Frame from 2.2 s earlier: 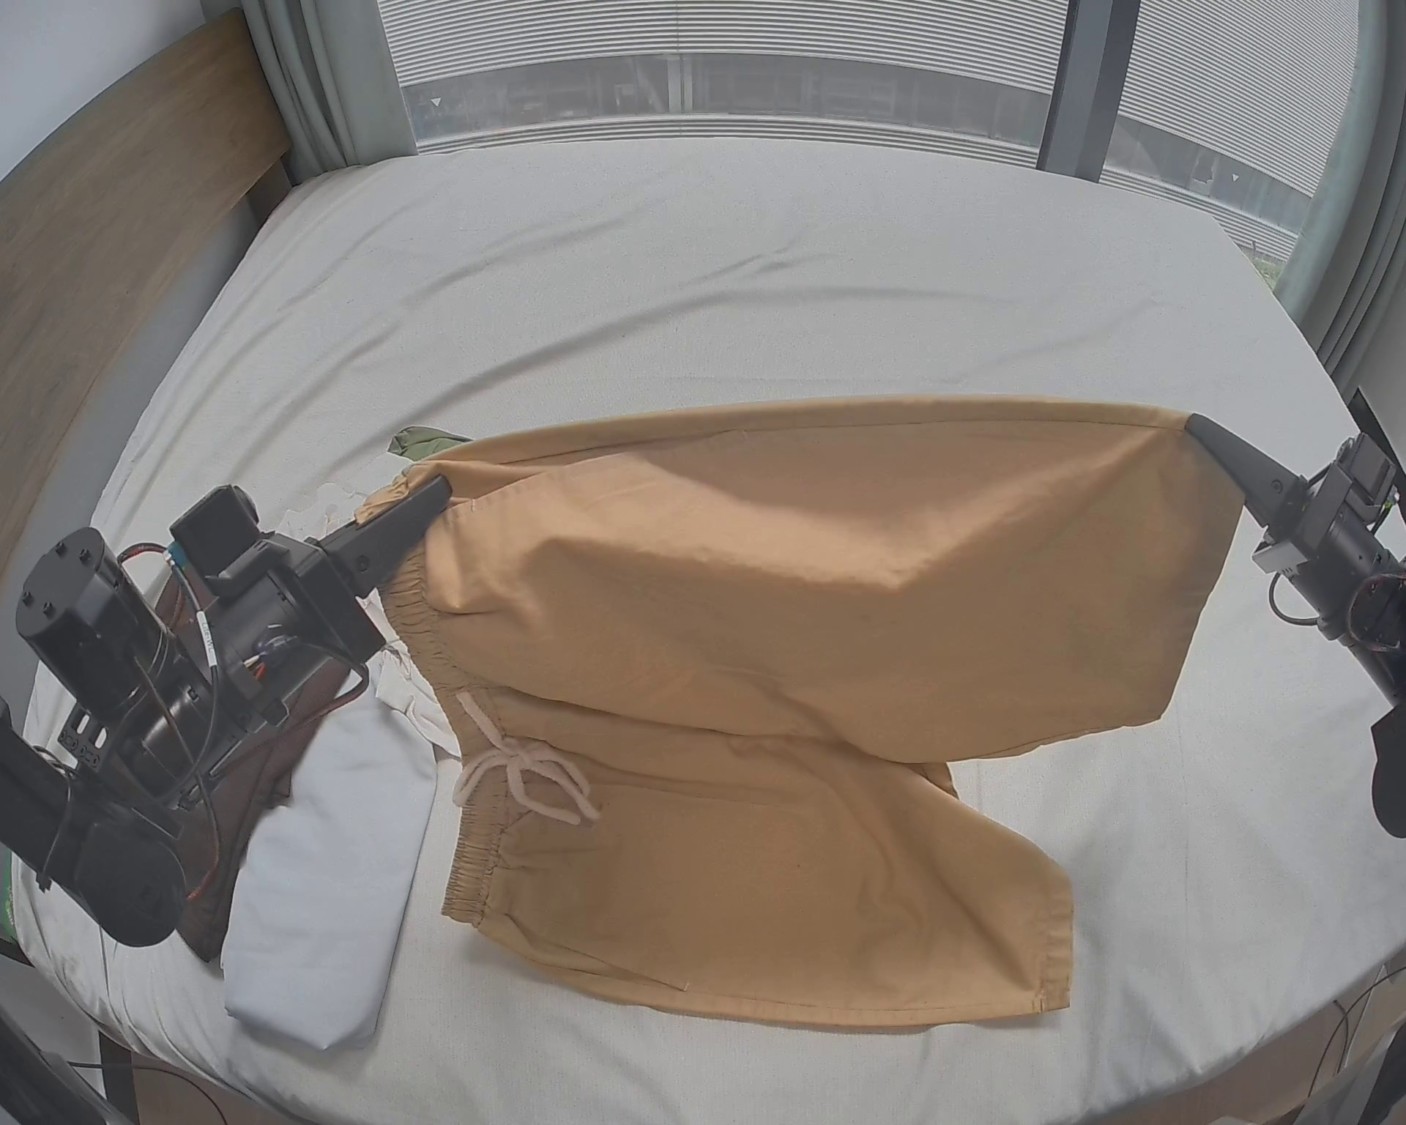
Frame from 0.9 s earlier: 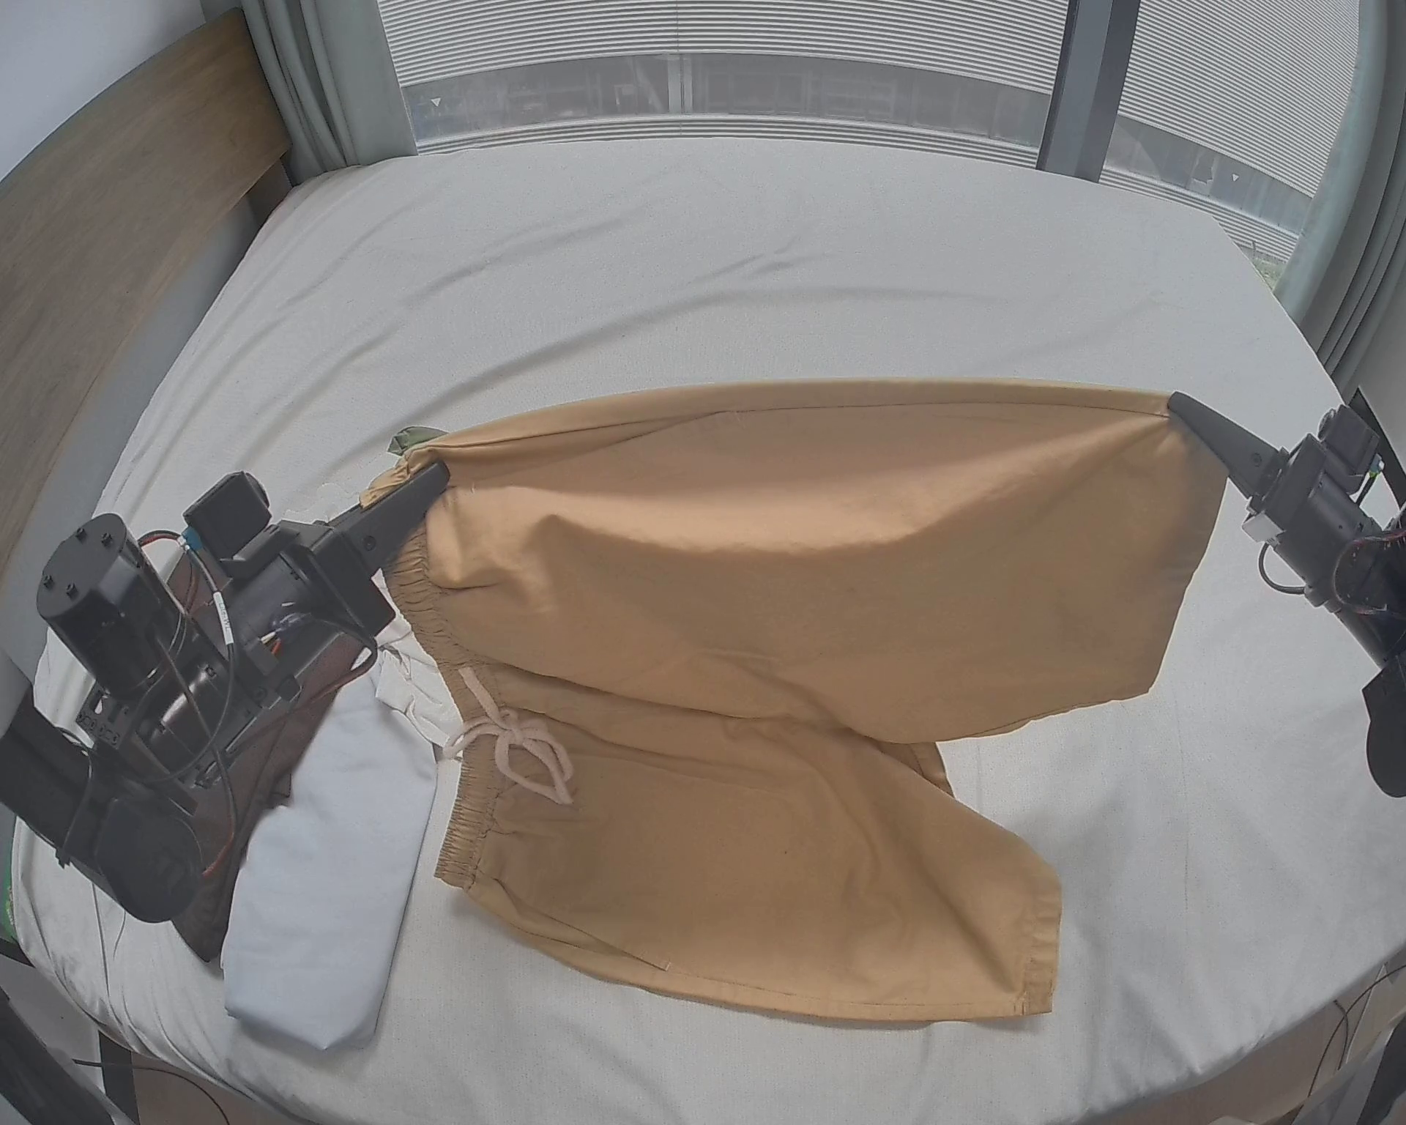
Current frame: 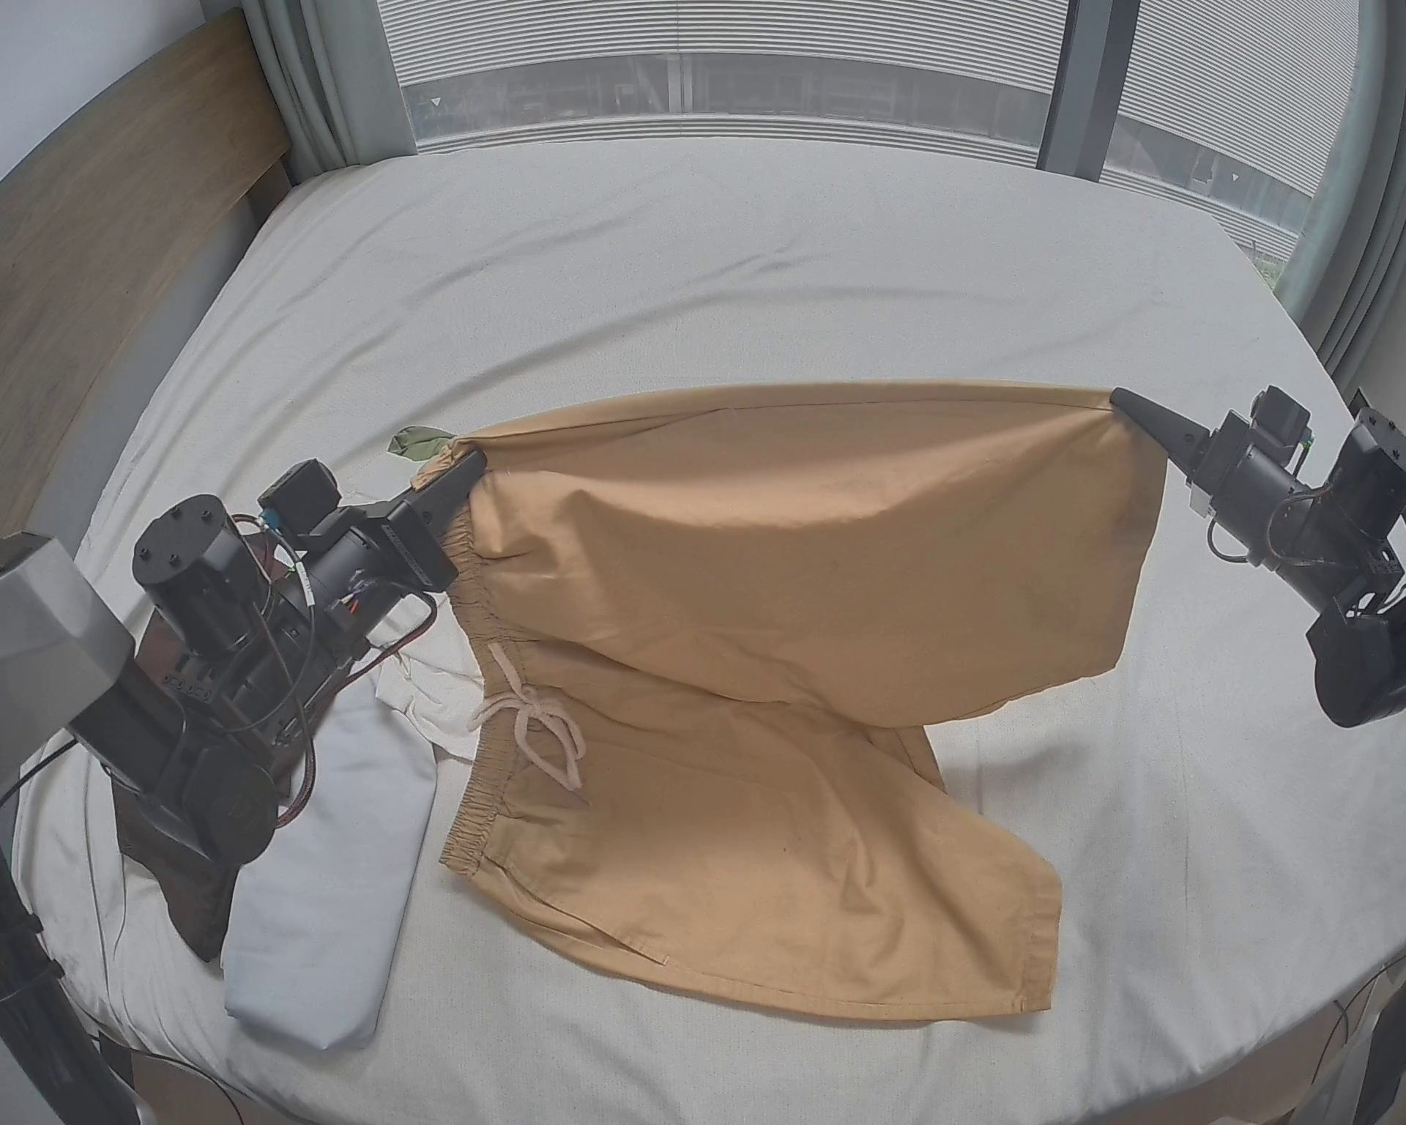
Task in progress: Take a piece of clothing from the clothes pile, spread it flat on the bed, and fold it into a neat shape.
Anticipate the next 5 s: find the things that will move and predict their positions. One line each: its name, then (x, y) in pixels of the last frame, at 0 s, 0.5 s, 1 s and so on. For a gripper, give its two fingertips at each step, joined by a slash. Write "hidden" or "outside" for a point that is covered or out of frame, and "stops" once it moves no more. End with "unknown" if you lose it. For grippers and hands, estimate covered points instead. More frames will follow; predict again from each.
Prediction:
tan drawstring shorts: (787, 670) (784, 688) (778, 699) (774, 715) (771, 732) stops
robot's left gripper: (468, 457)/(473, 456) (486, 468)/(491, 467) (503, 478)/(507, 477) (475, 488)/(547, 465) (470, 497)/(545, 472) (458, 580)/(533, 568) (456, 577)/(531, 573) (464, 583)/(539, 580) (467, 588)/(543, 585) stops
robot's right gripper: (1122, 389)/(1122, 391) (1092, 402)/(1093, 404) (1071, 416)/(1072, 418) (1054, 404)/(1075, 434) (1053, 495)/(1086, 518) (1046, 621)/(1083, 638) (1029, 737)/(1073, 751) (1012, 791)/(1058, 799) (978, 868)/(1028, 870) (953, 894)/(1005, 891) (926, 846)/(970, 855)

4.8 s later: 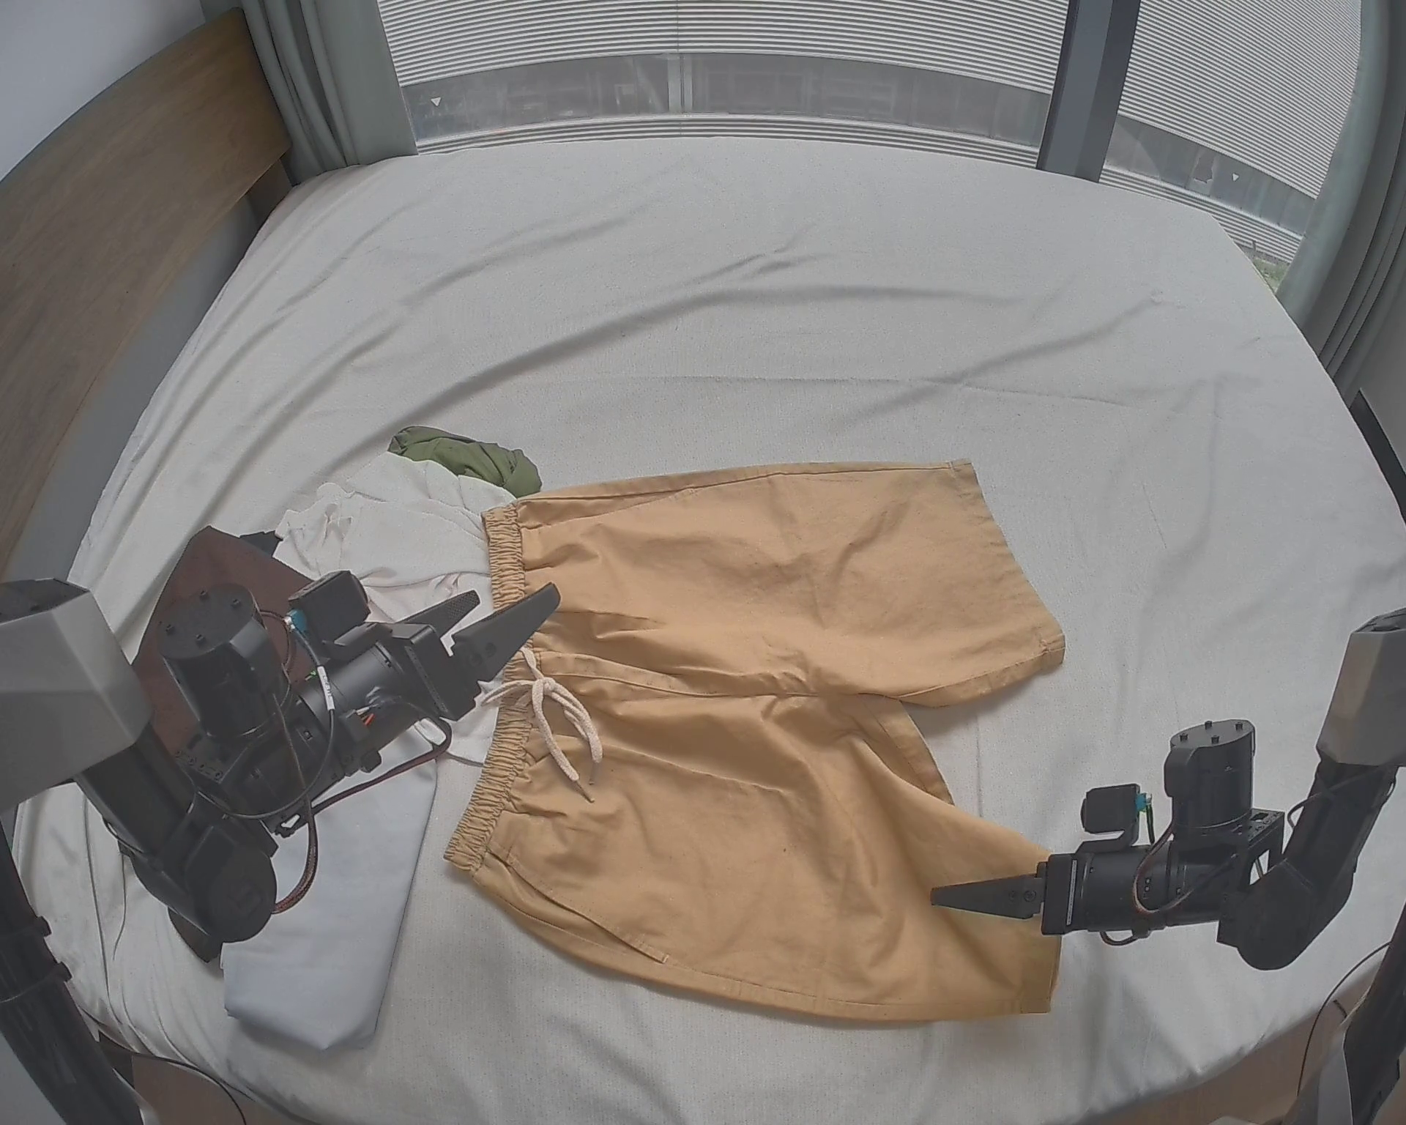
robot's left gripper: (474, 595)/(551, 593) (475, 594)/(552, 592) (478, 600)/(554, 599) (482, 604)/(559, 603) (483, 604)/(560, 603) (484, 607)/(561, 606) (485, 609)/(561, 607) (487, 614)/(565, 615) stops
robot's right gripper: (933, 885)/(983, 882) (929, 784)/(963, 804) (976, 774)/(1017, 788) (998, 897)/(1050, 896) (946, 858)/(994, 858) (913, 881)/(962, 877) (866, 950)/(920, 937) (909, 874)/(964, 867) (943, 878)/(1000, 869) (942, 899)/(997, 888) (967, 896)/(970, 896)

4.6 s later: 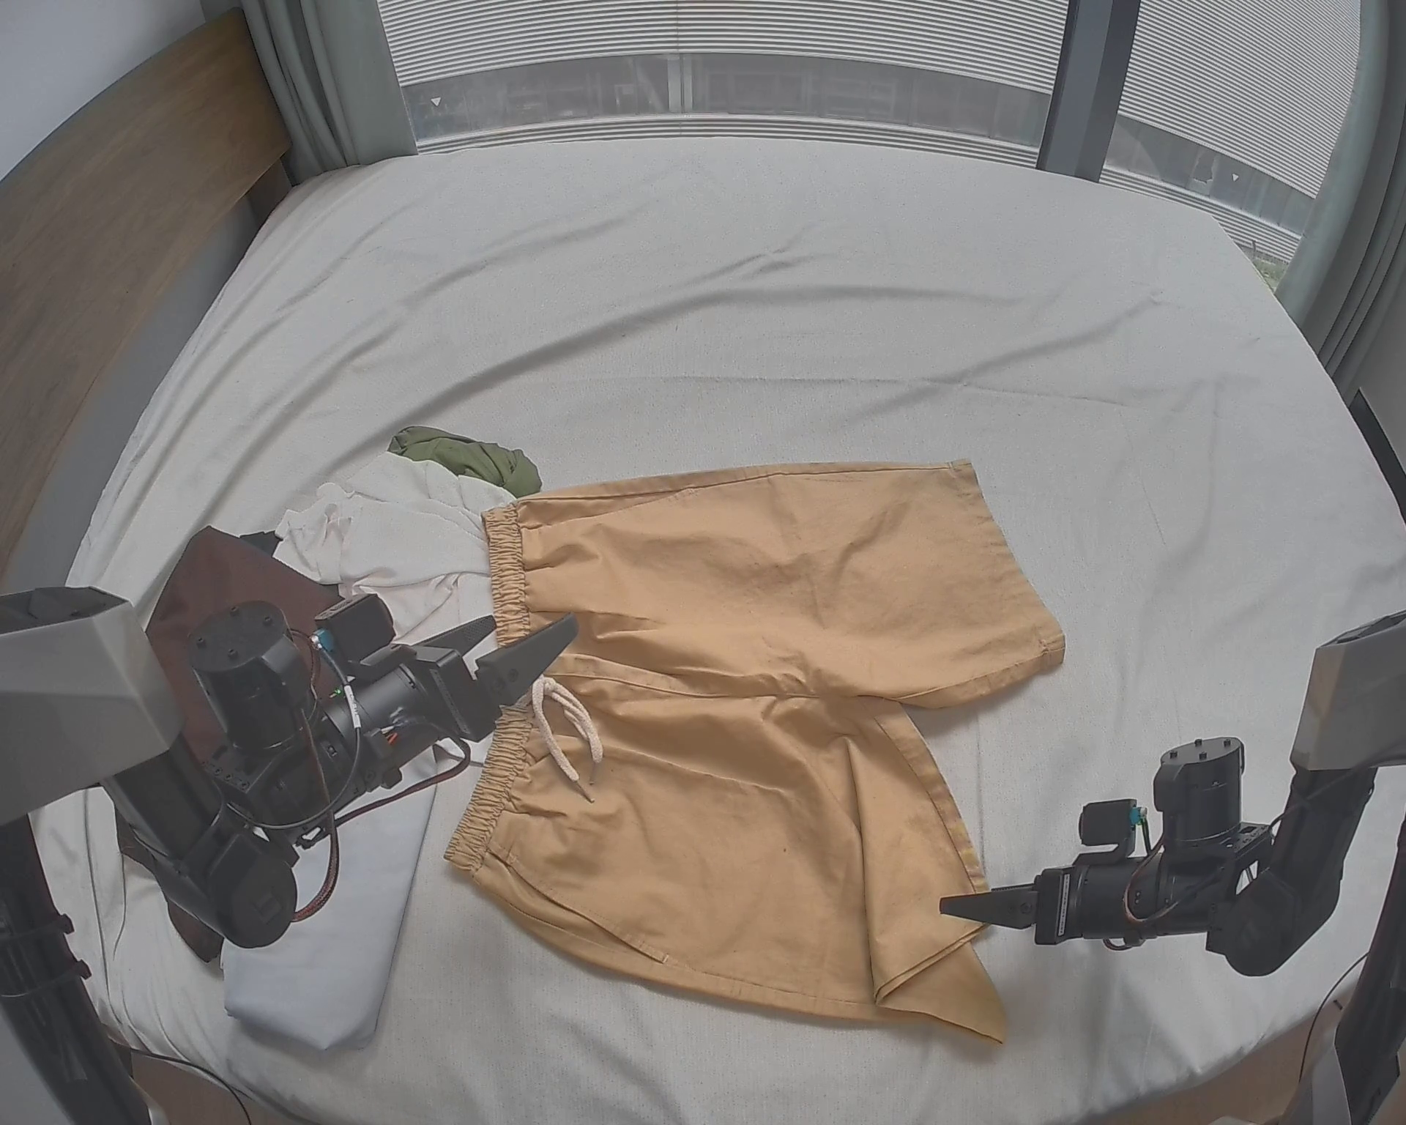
tan drawstring shorts: (756, 723) (759, 724) (762, 725) (771, 729) (779, 732) stops
robot's left gripper: (492, 620)/(570, 622) (491, 618)/(570, 620) (491, 618)/(570, 620) (493, 619)/(571, 621) (498, 624)/(577, 627) (499, 626)/(578, 629) (499, 626)/(578, 629) (499, 627)/(578, 630) (492, 665)/(567, 679) (445, 776)/(519, 815) (418, 833)/(491, 865)
robot's right gripper: (947, 899)/(993, 890) (968, 894)/(971, 893) (1000, 845)/(1003, 845) (1031, 791)/(1035, 792) (1054, 730)/(1057, 731) (1066, 720)/(1069, 721) (1054, 710)/(1082, 715) (1071, 675)/(1121, 683) (1052, 672)/(1103, 670) (1032, 667)/(1086, 658) (1028, 669)/(1083, 660)

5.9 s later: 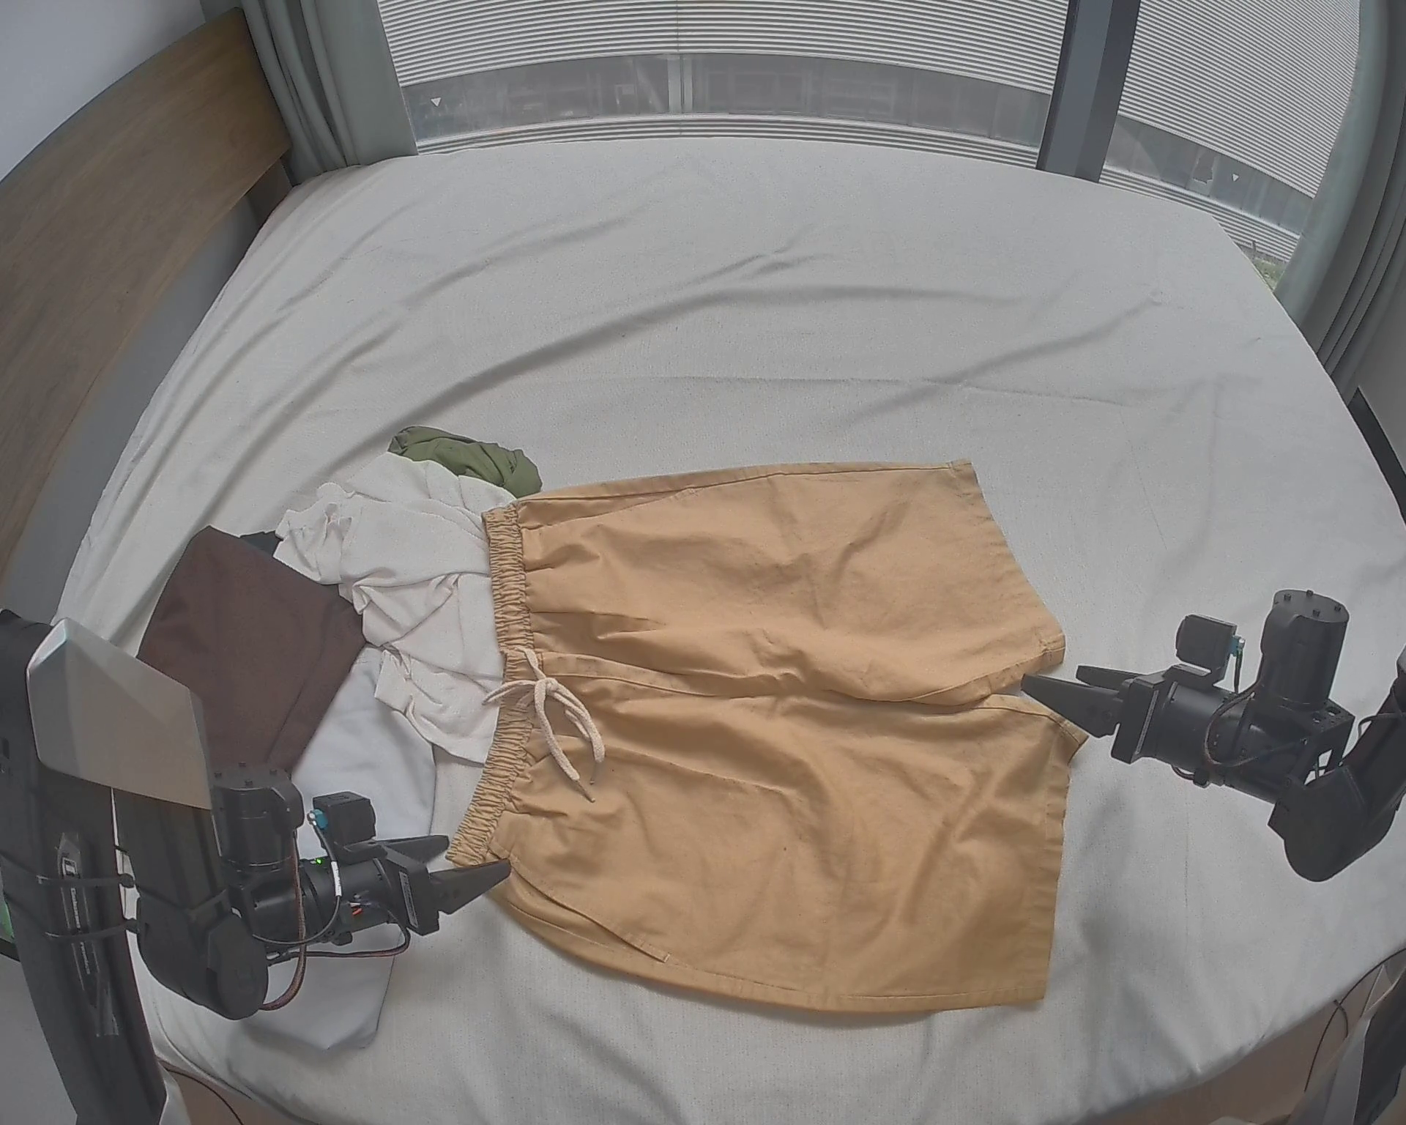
tan drawstring shorts: (784, 729) (784, 729) (784, 729) (784, 729) (784, 729) (784, 729) (784, 729) (785, 730) (787, 732) (789, 736) (795, 761)
robot's left gripper: (453, 846)/(503, 865) (475, 851)/(481, 853) (482, 851)/(487, 853) (484, 851)/(489, 853) (485, 852)/(490, 854) (485, 853)/(490, 855) (485, 852)/(490, 854) (485, 854)/(490, 856) (485, 853)/(490, 855) (489, 869)/(493, 871) (479, 936)/(483, 939)
robot's right gripper: (1028, 674)/(1082, 665) (1026, 700)/(1082, 688) (1040, 857)/(1100, 833) (1034, 942)/(1094, 919) (1004, 988)/(1067, 963) (990, 989)/(1052, 965) (1019, 963)/(1023, 962) (1014, 972)/(1031, 966) (990, 992)/(1038, 972) (1017, 990)/(1020, 988) (1032, 1020)/(1036, 1018)

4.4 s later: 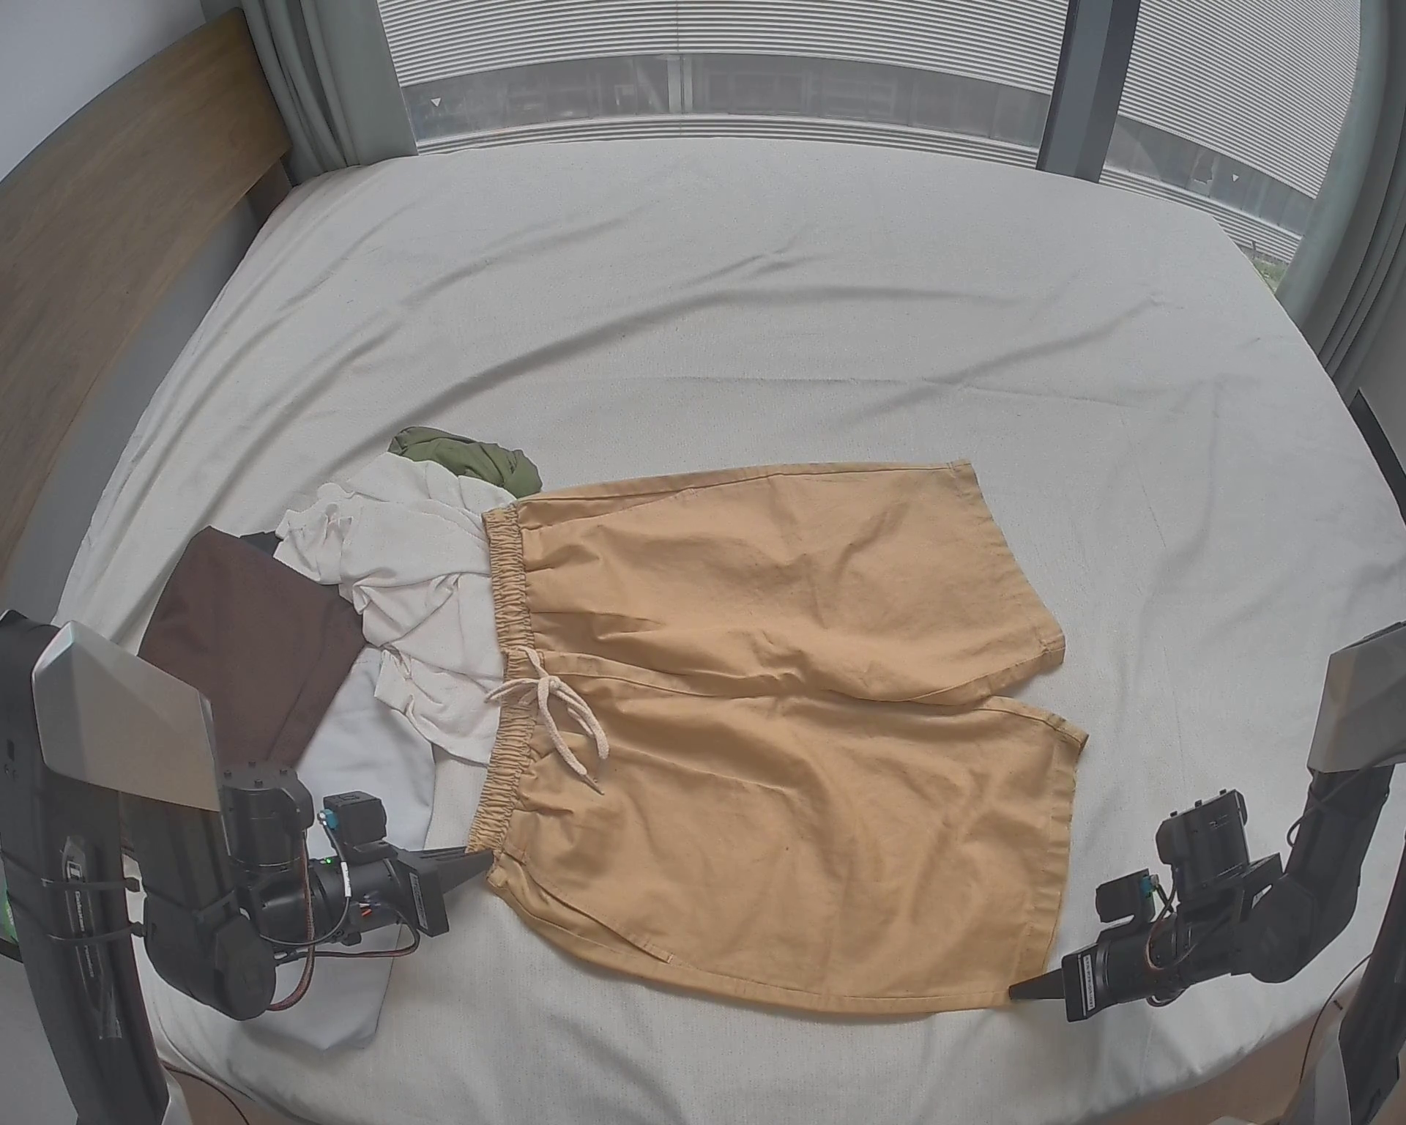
tan drawstring shorts: (787, 732) (794, 756) (797, 777) (797, 786) (797, 766) (800, 723) (814, 691) (819, 673) (818, 661) (815, 649) (811, 637)
robot's left gripper: (486, 856)/(490, 858) (481, 924)/(486, 926) (479, 965)/(484, 969) (481, 970)/(485, 974) (502, 883)/(507, 885) (517, 812)/(521, 813) (501, 745)/(506, 746) (500, 727)/(505, 728) (496, 706)/(501, 707) (492, 682)/(497, 682) (489, 672)/(494, 671)
robot's right gripper: (1014, 987)/(1017, 985) (1029, 1014)/(1033, 1012) (1037, 1032)/(1041, 1030) (1038, 1029)/(1041, 1026) (1042, 933)/(1045, 931) (1067, 792)/(1070, 791) (1075, 673)/(1077, 672) (1064, 604)/(1066, 604) (1053, 541)/(1056, 541) (1043, 480)/(1046, 481) (1019, 460)/(1022, 460)

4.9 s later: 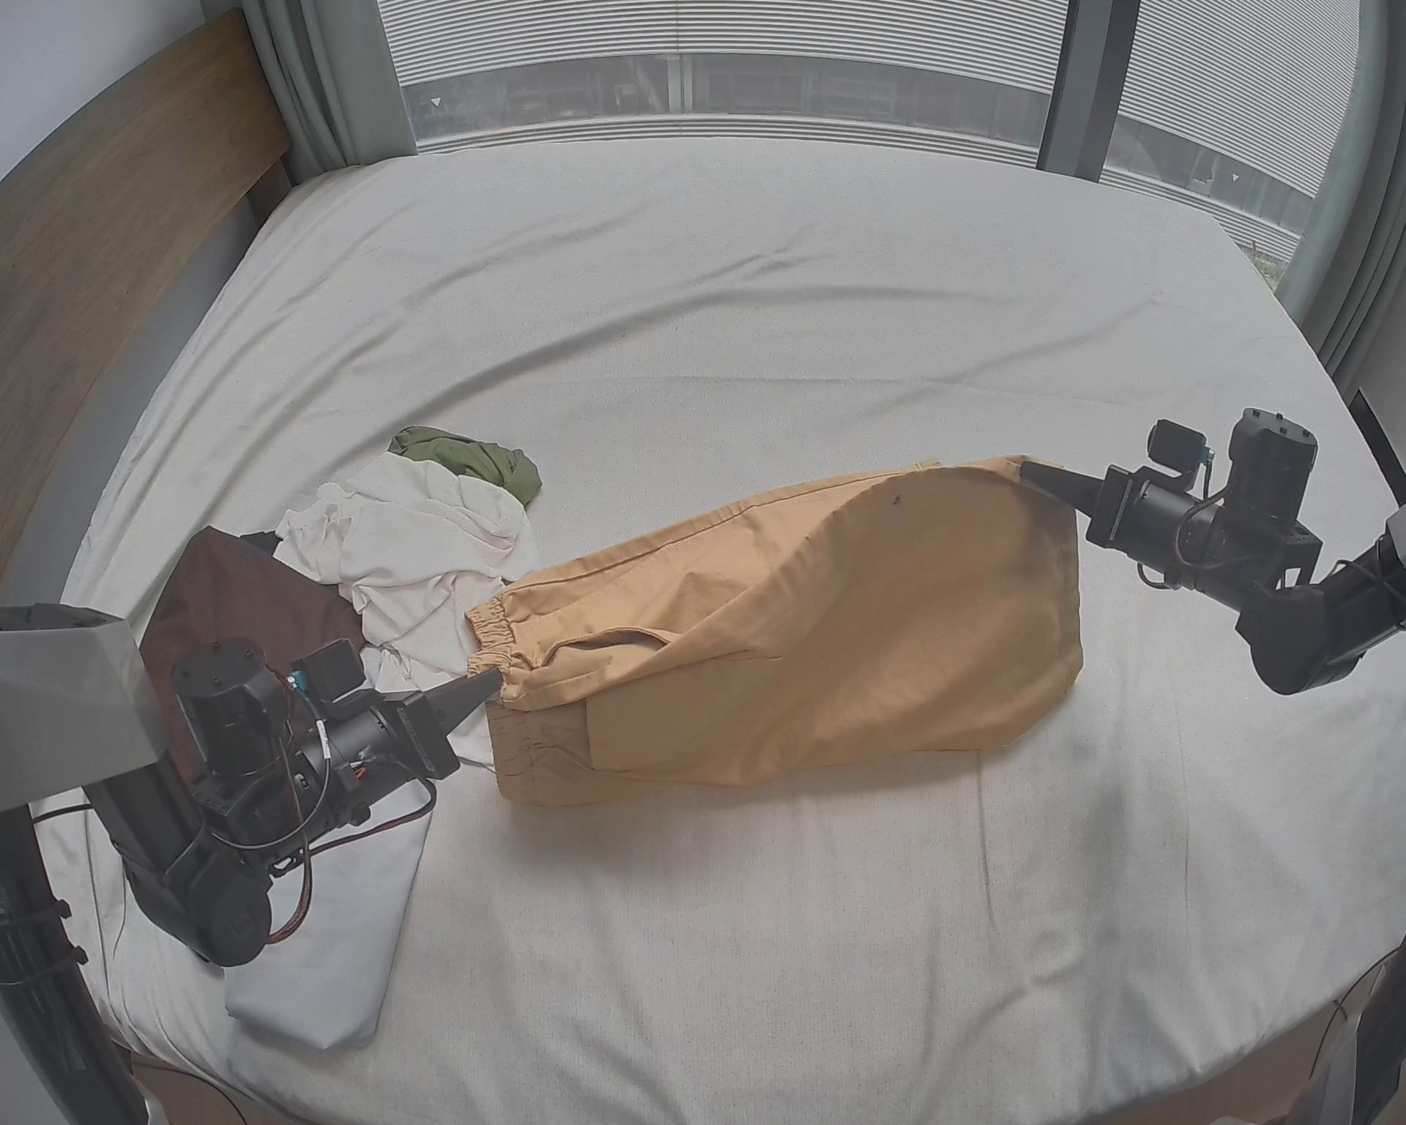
tan drawstring shorts: (813, 639) (806, 628) (804, 615) (799, 610) (789, 615) (779, 623) stops
robot's left gripper: (491, 674)/(496, 674) (485, 664)/(490, 663) (482, 638)/(487, 636) (478, 617)/(483, 615) (476, 614)/(481, 612) (435, 600)/(506, 572) (439, 591)/(506, 567) (437, 613)/(496, 606) (434, 612)/(500, 617) (442, 634)/(510, 645) (444, 636)/(512, 646)
robot's right gripper: (1025, 461)/(1027, 462) (991, 449)/(994, 450) (984, 428)/(987, 429) (978, 420)/(981, 421) (978, 423)/(981, 424) (958, 396)/(1011, 411) (977, 473)/(1032, 492) (1035, 537)/(1075, 554) (1010, 647)/(1059, 645) (994, 696)/(1044, 696) (982, 702)/(1032, 706)

